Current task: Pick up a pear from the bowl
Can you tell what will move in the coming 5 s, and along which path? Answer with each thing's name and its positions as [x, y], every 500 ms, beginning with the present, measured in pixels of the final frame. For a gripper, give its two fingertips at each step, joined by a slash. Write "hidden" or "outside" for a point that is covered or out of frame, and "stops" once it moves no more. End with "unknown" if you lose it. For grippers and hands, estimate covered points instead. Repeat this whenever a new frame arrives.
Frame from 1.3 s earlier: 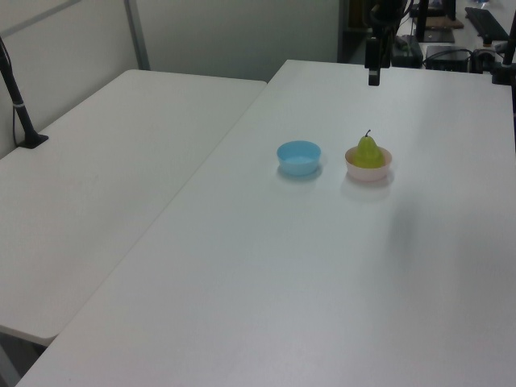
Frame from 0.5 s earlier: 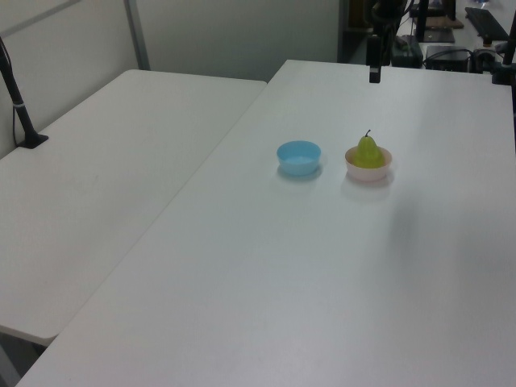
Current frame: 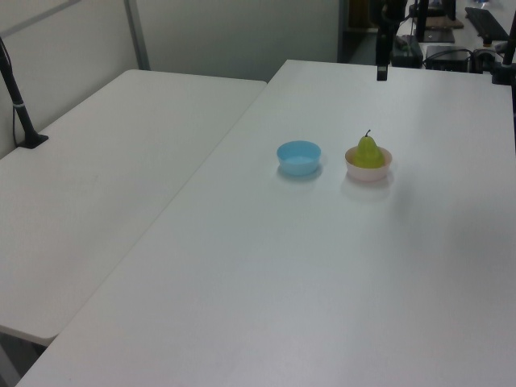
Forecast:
green pear: [368, 154] [368, 154] [368, 154] [368, 154] [368, 154] [369, 146] [374, 124] [381, 107] [383, 117] stops
gripper: [385, 65]/[381, 80] [381, 98]/[379, 116] [377, 127]/[377, 146] [372, 145]/[371, 161] [370, 151]/[368, 167] [369, 151]/[367, 165] [374, 116]/[371, 130] [387, 98]/[383, 111] [388, 115]/[384, 127] [387, 109]/[381, 125] [371, 92]/[362, 109]

